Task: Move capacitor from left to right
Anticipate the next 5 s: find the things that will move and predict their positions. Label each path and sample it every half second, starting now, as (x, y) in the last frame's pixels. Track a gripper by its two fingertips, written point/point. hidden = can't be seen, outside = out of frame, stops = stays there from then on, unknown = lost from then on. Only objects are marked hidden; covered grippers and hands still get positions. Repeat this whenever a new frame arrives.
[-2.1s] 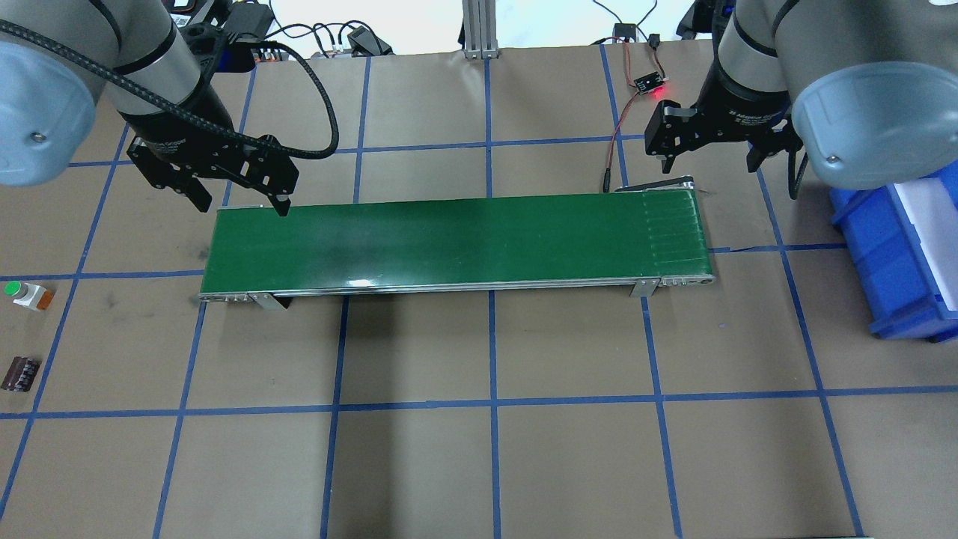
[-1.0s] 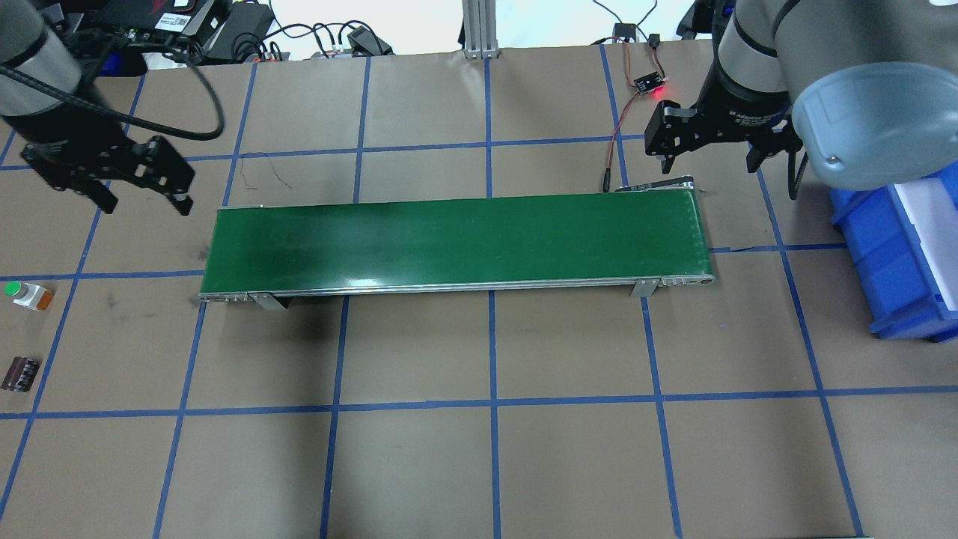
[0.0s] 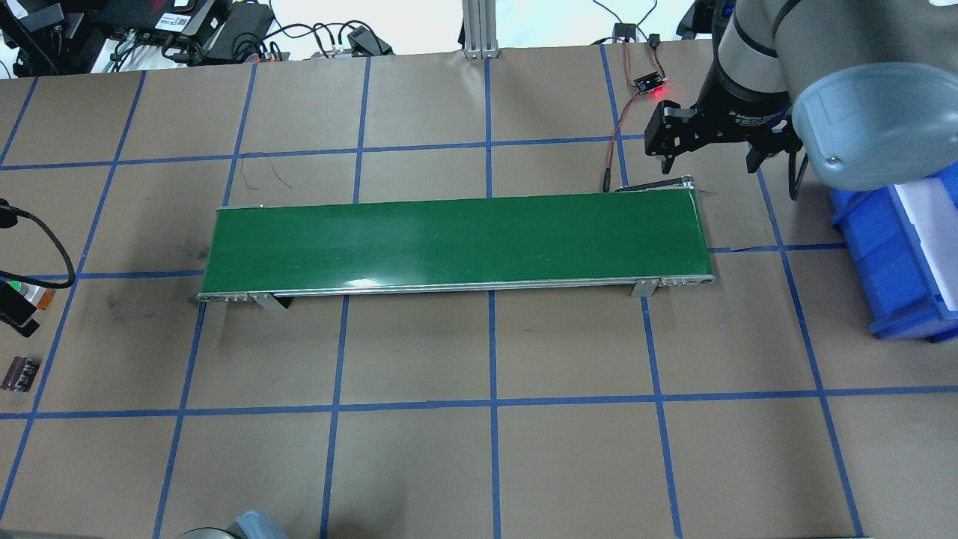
dark cylindrical capacitor: (21, 374) (21, 374) (21, 374) (21, 374) (21, 374) (21, 374) (21, 374) (21, 374) (20, 374) (16, 369) (52, 312)
robot's left gripper: outside/(27, 325) outside/(16, 348) outside/(19, 353) outside/(31, 359) outside/(34, 368) outside/(44, 377) (1, 374)/(43, 379) (8, 376)/(42, 381) (17, 382)/(36, 385) (13, 376)/(31, 380) (36, 314)/(59, 317)

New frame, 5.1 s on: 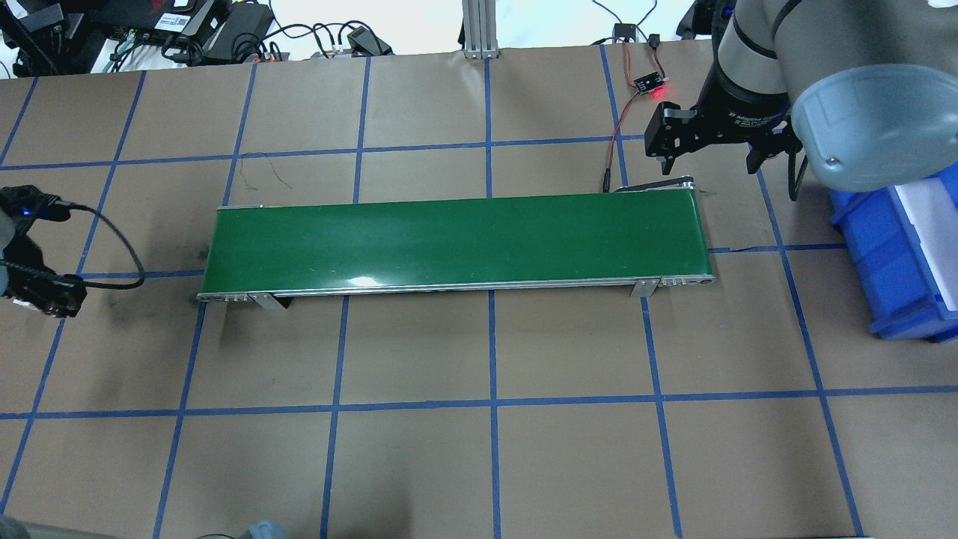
dark cylindrical capacitor: (57, 304) (153, 269) (201, 265) (248, 260) (263, 253) (253, 244) (242, 237) (238, 248) (238, 264) (240, 260) (244, 256)
robot's left gripper: (47, 306)/(70, 310) (144, 271)/(164, 276) (212, 264)/(232, 268) (262, 266)/(281, 266) (268, 257)/(288, 255) (259, 237)/(279, 234) (238, 244)/(259, 242) (232, 256)/(254, 256) (234, 281)/(255, 280) (236, 273)/(257, 272) (235, 258)/(256, 257)

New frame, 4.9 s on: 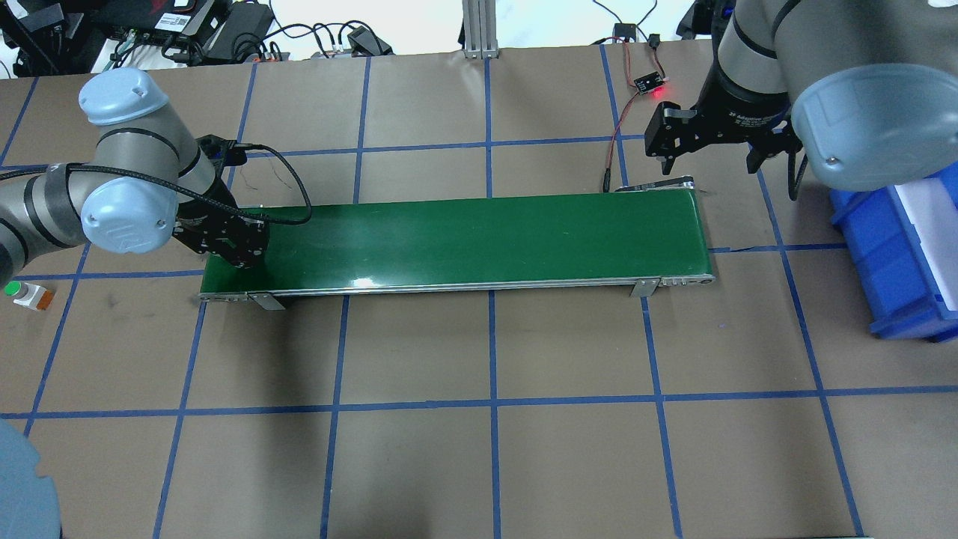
dark cylindrical capacitor: (244, 256) (245, 253) (240, 252) (271, 251) (298, 250) (322, 249) (345, 247) (366, 247) (387, 246) (408, 245) (427, 244)
robot's left gripper: (236, 259)/(256, 259) (221, 248)/(266, 248) (198, 206)/(256, 205) (186, 189)/(246, 189) (185, 188)/(245, 188) (181, 187)/(242, 187) (167, 185)/(229, 183) (176, 169)/(242, 166) (210, 185)/(279, 185) (210, 200)/(281, 200) (208, 204)/(280, 205)
robot's right gripper: (667, 167)/(745, 167) (667, 167)/(745, 167) (667, 167)/(745, 167) (667, 167)/(745, 167) (664, 171)/(741, 171) (646, 187)/(719, 187) (628, 199)/(697, 200) (614, 207)/(679, 211) (610, 210)/(672, 214) (603, 211)/(662, 215) (597, 210)/(655, 214)

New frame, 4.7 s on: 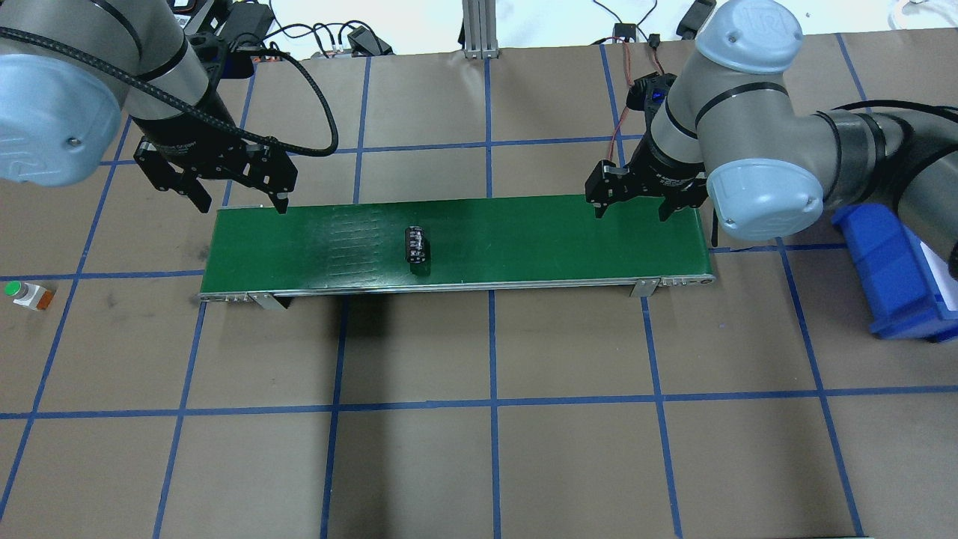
dark cylindrical capacitor: (416, 244) (434, 244) (451, 243) (470, 242) (489, 241) (509, 240) (528, 240) (547, 240) (565, 240) (584, 239) (596, 237)
robot's right gripper: (599, 211)/(658, 215) (596, 209)/(655, 214) (593, 209)/(652, 214) (574, 202)/(630, 209) (570, 204)/(625, 210) (581, 211)/(636, 216) (572, 230)/(627, 233) (567, 232)/(622, 235) (566, 234)/(620, 237) (568, 237)/(618, 240) (584, 244)/(603, 245)

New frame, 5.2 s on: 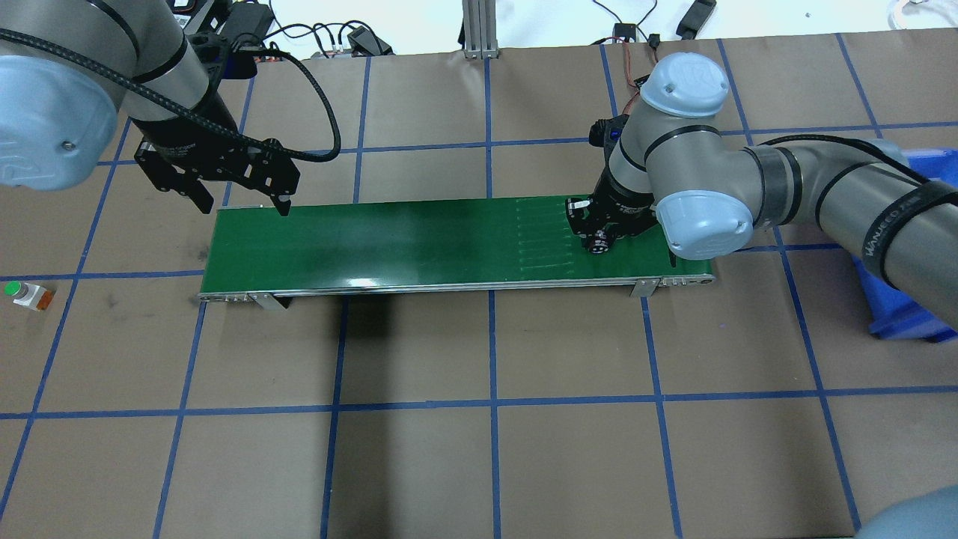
dark cylindrical capacitor: (599, 237) (677, 221) (755, 205) (833, 190) (887, 193) (927, 195) (932, 208) (929, 222) (927, 231) (919, 239) (915, 240)
robot's right gripper: (584, 241)/(603, 242) (620, 215)/(641, 215) (710, 194)/(734, 193) (810, 195)/(835, 194) (887, 201)/(911, 198) (914, 202)/(936, 197) (917, 214)/(939, 209) (916, 228)/(936, 224) (909, 239)/(929, 235) (901, 233)/(939, 227) (951, 201)/outside

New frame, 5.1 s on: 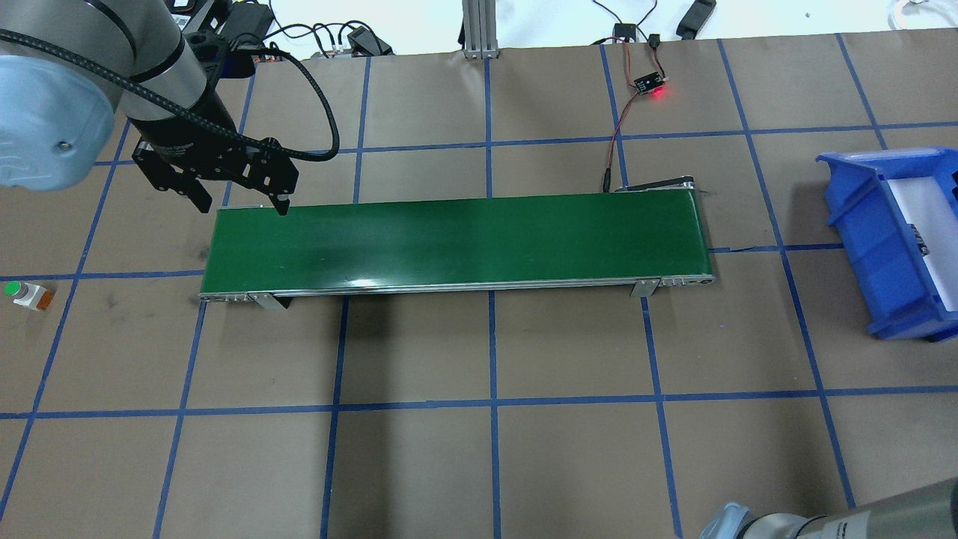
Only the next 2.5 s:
robot's right gripper: outside (956, 176)/outside (837, 142)/(914, 141) (716, 144)/(791, 149) (662, 162)/(737, 170) (664, 163)/(742, 169)

